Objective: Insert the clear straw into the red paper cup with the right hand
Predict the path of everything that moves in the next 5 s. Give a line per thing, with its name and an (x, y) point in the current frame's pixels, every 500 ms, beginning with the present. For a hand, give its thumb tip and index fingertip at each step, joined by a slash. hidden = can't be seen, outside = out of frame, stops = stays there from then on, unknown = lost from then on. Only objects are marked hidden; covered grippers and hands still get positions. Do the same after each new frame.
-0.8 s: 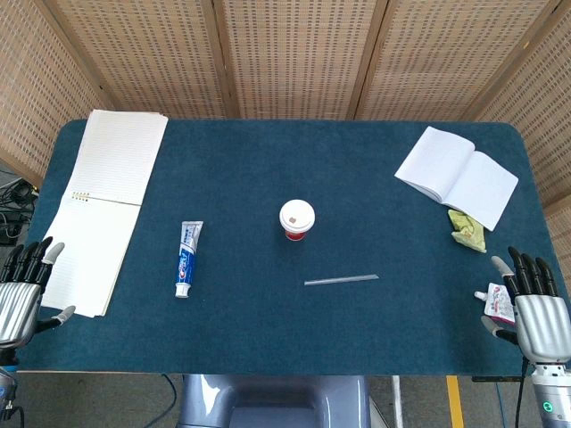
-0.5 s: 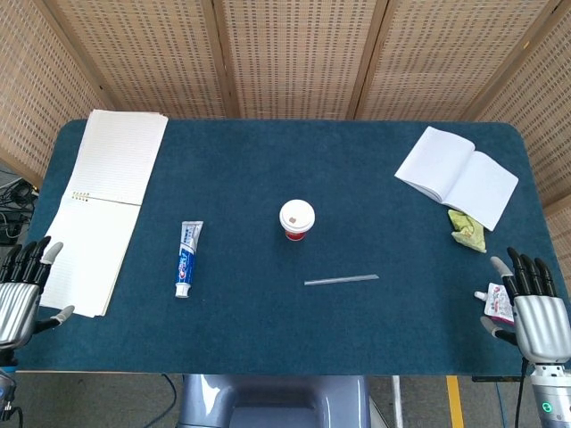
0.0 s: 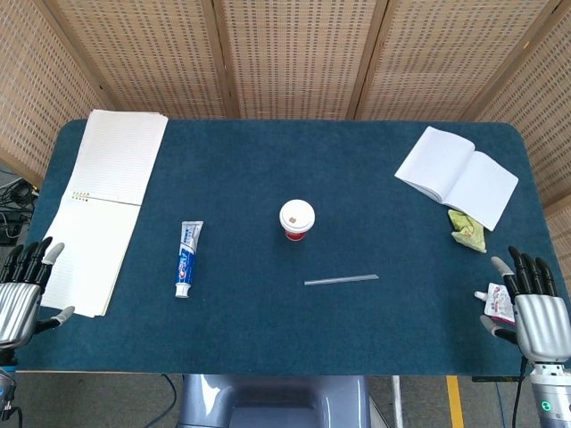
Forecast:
clear straw: (342, 280) (342, 280) (342, 280) (342, 280) (342, 280) (342, 280) (343, 280) (367, 240) (377, 196) (366, 172) (342, 173)
left robot hand: (72, 309)/(62, 244) (72, 307)/(61, 242) (72, 305)/(61, 241) (72, 304)/(61, 239) (72, 303)/(60, 239) (72, 302)/(60, 238) (73, 302)/(62, 238) (77, 300)/(67, 236) (82, 296)/(72, 233) stops
right robot hand: (482, 317)/(493, 259) (422, 298)/(423, 258) (367, 287)/(364, 259) (339, 285)/(337, 265) (332, 286)/(331, 271) (331, 287)/(331, 275) (331, 284)/(333, 275) (356, 241)/(359, 233) (371, 195)/(375, 188) (364, 168)/(368, 163) (340, 169)/(344, 163)

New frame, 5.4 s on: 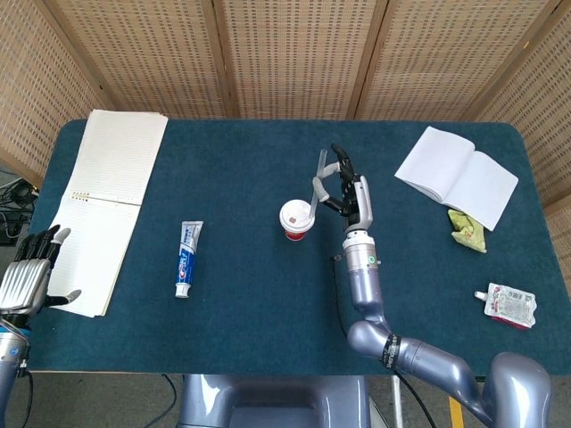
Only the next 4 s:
clear straw: (318, 184) (307, 186) (307, 184) (304, 185) (303, 185) (301, 186) (297, 189) (288, 203) (293, 224)
right robot hand: (316, 180)/(319, 175) (304, 183)/(309, 177) (304, 181)/(308, 175) (302, 181)/(306, 176) (301, 181)/(304, 177) (299, 182)/(303, 177) (297, 184)/(301, 177) (295, 189)/(300, 173) (299, 188)/(304, 169)

